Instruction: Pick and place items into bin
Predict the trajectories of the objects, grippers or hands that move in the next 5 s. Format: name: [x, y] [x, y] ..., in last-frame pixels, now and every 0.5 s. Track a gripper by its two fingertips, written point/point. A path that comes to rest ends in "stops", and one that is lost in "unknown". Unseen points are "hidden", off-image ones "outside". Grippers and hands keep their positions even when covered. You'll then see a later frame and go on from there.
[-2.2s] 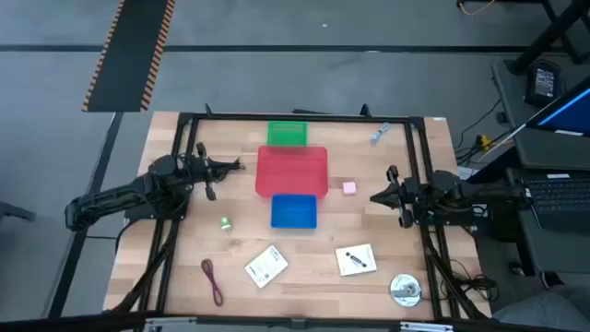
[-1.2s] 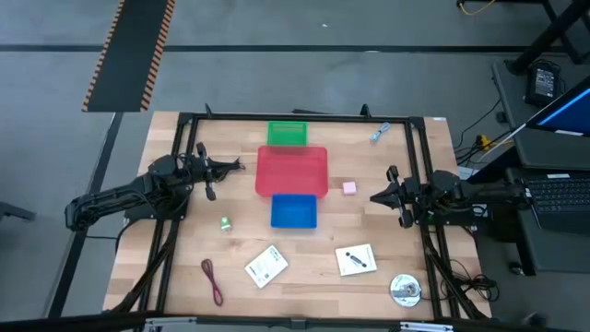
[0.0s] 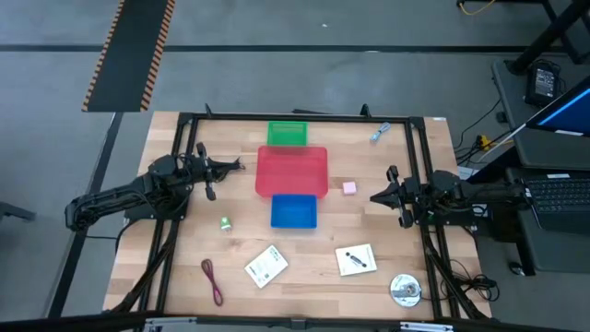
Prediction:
robot's left gripper: [234, 166]/[234, 166] [234, 166]/[234, 166] [234, 166]/[234, 166] [234, 166]/[234, 166] [234, 166]/[234, 166] [233, 165]/[233, 165] [240, 160]/[240, 160] [242, 156]/[242, 156] [245, 163]/[245, 163] [245, 163]/[246, 164] [238, 161]/[242, 170]
robot's right gripper: [371, 199]/[371, 199] [371, 199]/[371, 199] [371, 199]/[371, 199] [371, 199]/[371, 199] [371, 198]/[371, 198] [371, 187]/[371, 187] [370, 177]/[370, 177] [361, 167]/[361, 167] [351, 174]/[353, 169] stops

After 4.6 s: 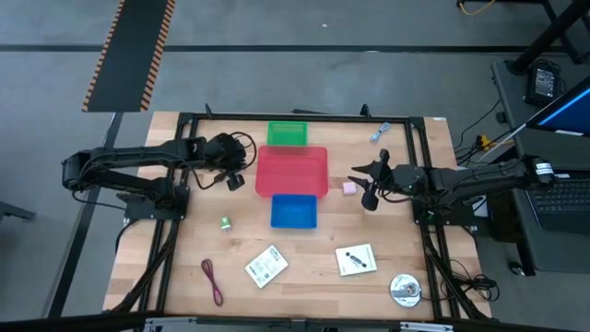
black coiled cable: [233, 166] [233, 166] [233, 166] [233, 166] [233, 166] [234, 167] [237, 166] [249, 159] [260, 152] [275, 139] [287, 128]
robot's left gripper: [245, 162]/[246, 165] [234, 160]/[239, 170] [227, 165]/[234, 175] [224, 168]/[231, 177] [221, 170]/[228, 179] [225, 177]/[227, 180] [227, 180]/[228, 180] [237, 171]/[237, 171] [254, 160]/[255, 161] [271, 145]/[271, 145] [278, 128]/[278, 129]

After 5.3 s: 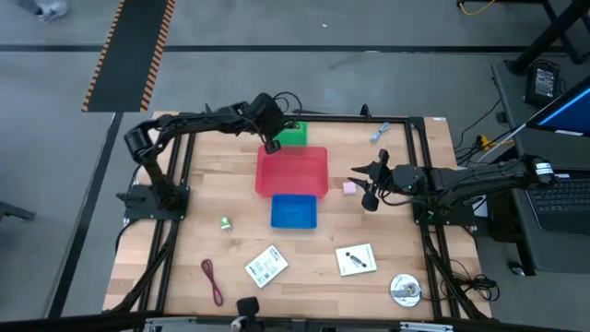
black coiled cable: [289, 126] [290, 129] [286, 132] [281, 136] stops
robot's left gripper: [281, 130]/[281, 131] [284, 132]/[284, 133] [284, 131]/[285, 133] [285, 122]/[286, 126] [280, 121]/[281, 125] [280, 146]/[280, 149] [275, 189]/[275, 189] [279, 197]/[279, 197] stops
robot's right gripper: [349, 177]/[351, 170] [349, 177]/[351, 170] [349, 177]/[351, 170] [349, 177]/[351, 170] [349, 178]/[351, 171] [349, 178]/[351, 171] [348, 184]/[350, 177] [349, 190]/[350, 182] [348, 196]/[349, 184] stops

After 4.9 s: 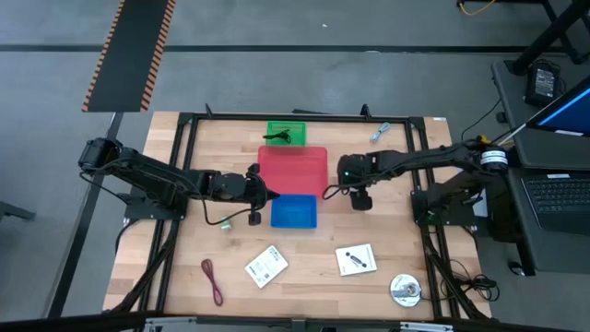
pink charger: hidden hidden hidden hidden hidden [320, 177] [313, 172] [299, 174] stops
robot's left gripper: [280, 196]/[280, 196] [280, 196]/[280, 196] [280, 196]/[280, 196] [266, 184]/[266, 185] [259, 185]/[259, 186] stops
robot's right gripper: [350, 194]/[349, 181] [349, 199]/[348, 187] [346, 197]/[345, 188] [336, 184]/[337, 174] [324, 183]/[323, 173] [317, 183]/[317, 173] [310, 179]/[311, 169] [295, 182]/[296, 172] [296, 173]/[297, 164] stops

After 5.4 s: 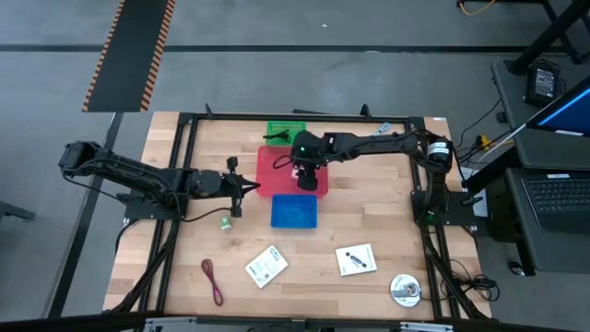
robot's left gripper: [261, 185]/[261, 186] [260, 185]/[260, 185] [261, 186]/[261, 186] [262, 200]/[262, 200] [260, 227]/[260, 227] [253, 249]/[253, 249] [247, 265]/[247, 265] [247, 271]/[247, 271] stops
robot's right gripper: [296, 174]/[298, 164] [301, 180]/[302, 174] [306, 194]/[306, 191] [311, 202]/[311, 200] [313, 222]/[313, 220] [305, 251]/[305, 249] [295, 270]/[295, 268] stops

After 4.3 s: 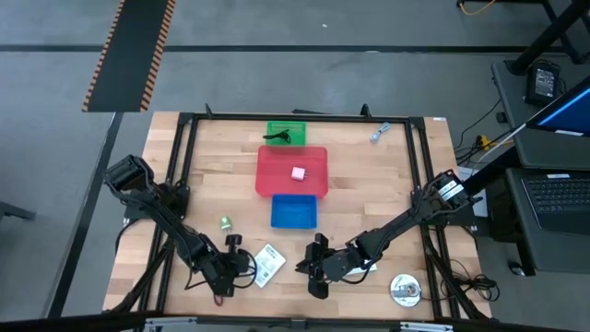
robot's right gripper: [296, 270]/[297, 268] [295, 269]/[295, 267] [292, 265]/[294, 262] [291, 268]/[296, 259] [289, 267]/[294, 259] [284, 265]/[288, 258] [284, 267]/[288, 260] [284, 267]/[289, 261] [286, 270]/[290, 264] [280, 272]/[285, 265] [275, 268]/[280, 262]

